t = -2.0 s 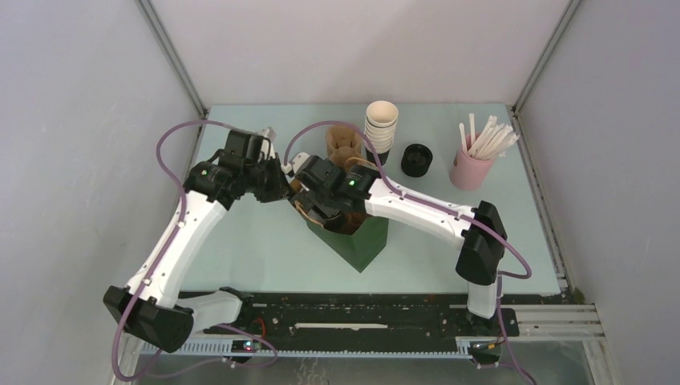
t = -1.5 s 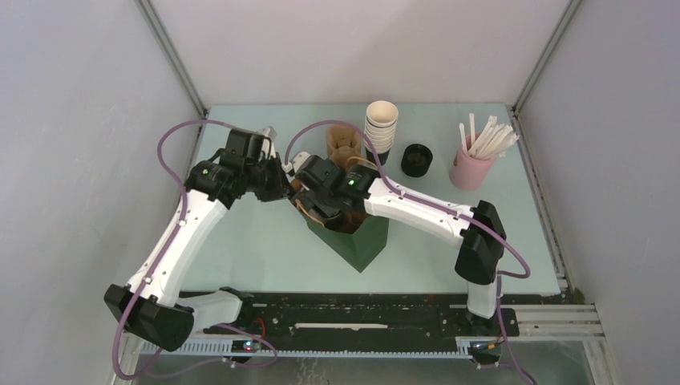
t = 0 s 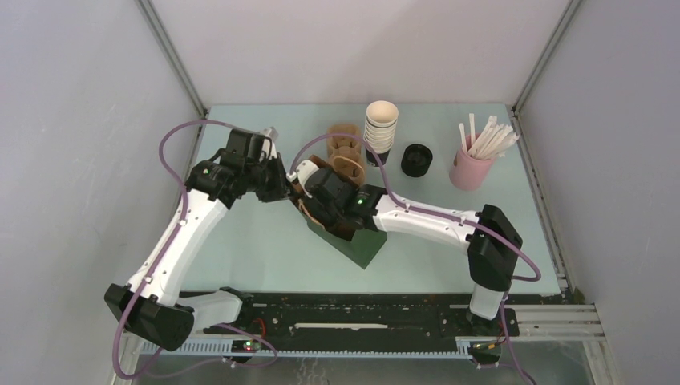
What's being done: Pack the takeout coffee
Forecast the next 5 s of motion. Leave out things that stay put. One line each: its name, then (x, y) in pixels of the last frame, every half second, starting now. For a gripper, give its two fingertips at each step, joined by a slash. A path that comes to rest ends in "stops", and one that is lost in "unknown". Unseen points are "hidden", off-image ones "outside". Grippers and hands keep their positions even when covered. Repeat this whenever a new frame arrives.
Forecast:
robot's left gripper: (296, 195)/(296, 195) (296, 194)/(296, 194) (294, 190)/(295, 190) (296, 192)/(297, 192) (297, 193)/(299, 192) (296, 194)/(300, 193) (293, 197)/(299, 195) (284, 196)/(304, 190) (270, 182)/(294, 174) (246, 151)/(273, 139) (240, 153)/(267, 139)
robot's right gripper: (316, 213)/(332, 194) (319, 216)/(336, 198) (319, 214)/(336, 196) (319, 218)/(339, 196) (315, 212)/(336, 189) (315, 202)/(337, 179) (314, 197)/(337, 174) (310, 187)/(333, 164) (319, 151)/(343, 132) (385, 127)/(416, 114) (460, 147)/(491, 147)

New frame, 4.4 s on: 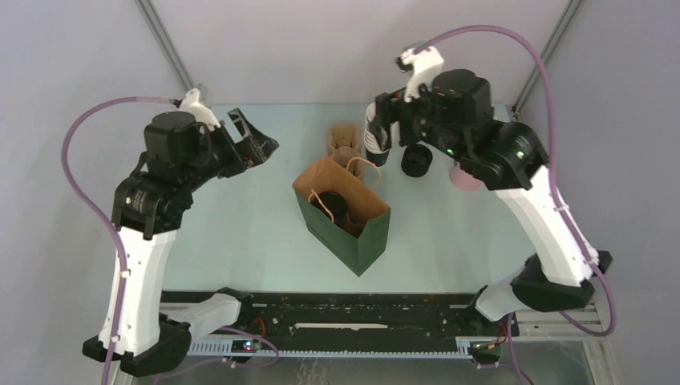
white wrapped straw: hidden (464, 149) hidden hidden hidden (464, 149) (477, 129) (431, 150) (388, 187) (369, 202) (361, 211)
robot's left gripper: (248, 154)/(275, 142) (240, 152)/(266, 138) (236, 158)/(267, 153) (236, 159)/(268, 157) (237, 159)/(268, 157) (237, 161)/(268, 159) (241, 162)/(271, 160) (243, 163)/(273, 161) (245, 168)/(273, 164) (242, 174)/(269, 170) (241, 175)/(268, 172)
robot's right gripper: (372, 124)/(403, 109) (457, 148)/(488, 146) (452, 147)/(473, 149) (460, 132)/(474, 133) (462, 129)/(471, 129) (467, 128)/(467, 128) (488, 102)/(488, 102) (460, 130)/(460, 130) (424, 162)/(424, 162) (367, 179)/(367, 179) (362, 190)/(362, 190)

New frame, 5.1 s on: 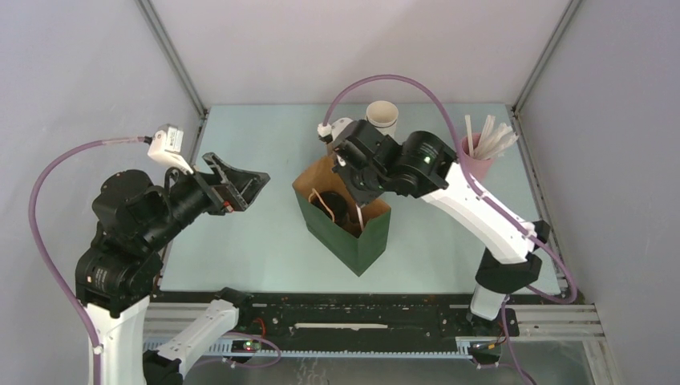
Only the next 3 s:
robot's left gripper: (241, 175)/(268, 172) (242, 177)/(269, 173) (242, 175)/(269, 171) (230, 160)/(258, 155) (195, 142)/(225, 137) (164, 137)/(196, 130) (166, 137)/(198, 130)
robot's right gripper: (356, 191)/(356, 191) (348, 193)/(366, 182) (360, 184)/(392, 166) (421, 177)/(455, 162) (472, 162)/(505, 155) (507, 139)/(539, 139) (511, 135)/(545, 137)

